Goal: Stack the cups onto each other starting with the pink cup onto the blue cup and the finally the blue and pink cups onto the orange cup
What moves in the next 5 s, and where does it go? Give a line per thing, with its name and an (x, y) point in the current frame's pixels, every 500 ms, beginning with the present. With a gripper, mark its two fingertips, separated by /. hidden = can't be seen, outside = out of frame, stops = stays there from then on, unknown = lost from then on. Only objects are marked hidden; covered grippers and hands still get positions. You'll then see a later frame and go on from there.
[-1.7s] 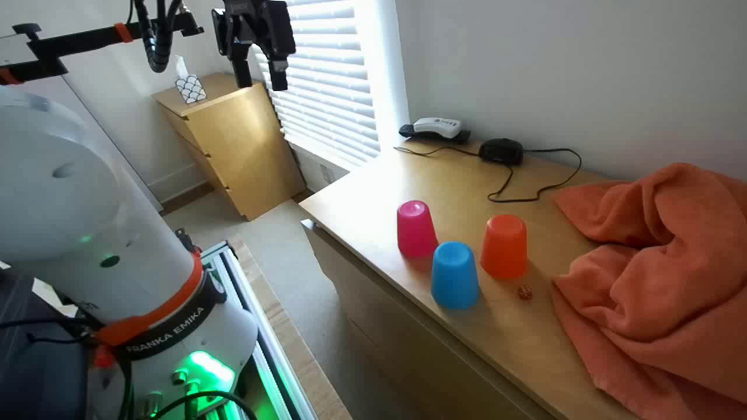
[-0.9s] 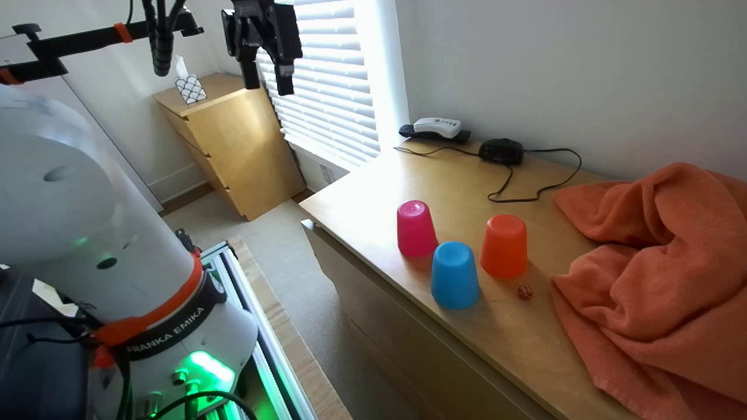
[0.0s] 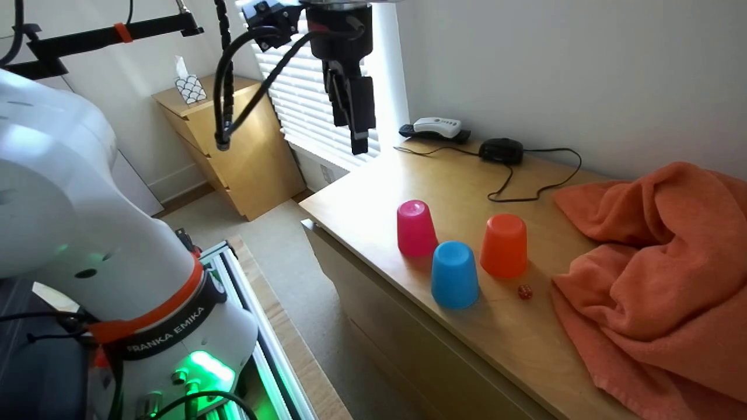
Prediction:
pink cup: (417, 230) (417, 230) (417, 230) (417, 230) (417, 230) (417, 230) (418, 228) (418, 225) (419, 218) (420, 211) (421, 211)
gripper: (361, 153)/(342, 128) (369, 177)/(358, 148) (391, 193)/(385, 161) (411, 214)/(406, 182) (416, 219)/(411, 189) (416, 223)/(413, 201) (421, 226)/(416, 197) (418, 221)/(416, 201) (418, 214)/(417, 193) (423, 202)/(424, 178) (417, 207)/(421, 179)

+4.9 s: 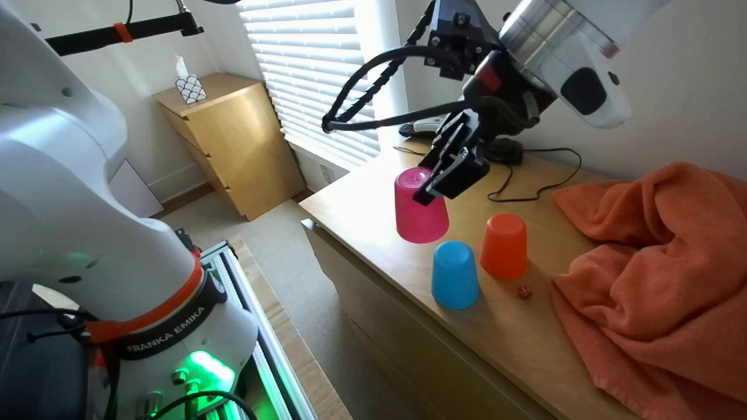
pink cup: (420, 207) (422, 222) (431, 233) (448, 242) (455, 254) (454, 259) (449, 257) (445, 254) (440, 251) stops
blue cup: (454, 275) (454, 275) (454, 275) (454, 275) (455, 277) (454, 273) (451, 265) (446, 262) (441, 260) stops
gripper: (419, 203)/(422, 175) (416, 224)/(424, 193) (428, 232)/(435, 201) (446, 241)/(454, 210) (459, 253)/(465, 222) (462, 261)/(470, 219) (458, 260)/(463, 231) (457, 256)/(460, 234) (456, 254)/(461, 219) (450, 252)/(454, 221) (451, 259)/(449, 226)

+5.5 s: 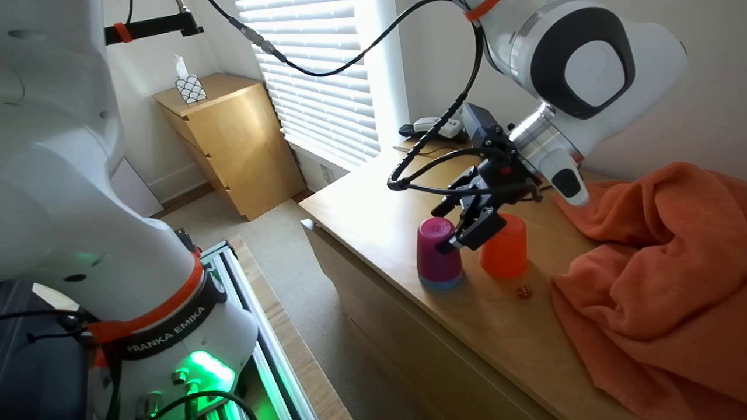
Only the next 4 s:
pink cup: (439, 250) (435, 239) (443, 205) (465, 173) (485, 179) (500, 186) (508, 198) (507, 232) (507, 232)
blue cup: (440, 259) (436, 247) (444, 213) (467, 181) (487, 187) (502, 194) (507, 206) (505, 239) (505, 239)
gripper: (439, 252)/(434, 220) (433, 247)/(430, 223) (435, 205)/(432, 181) (458, 177)/(462, 148) (471, 186)/(484, 155) (484, 193)/(502, 163) (490, 198)/(513, 173) (488, 210)/(521, 178) (490, 205)/(516, 172)

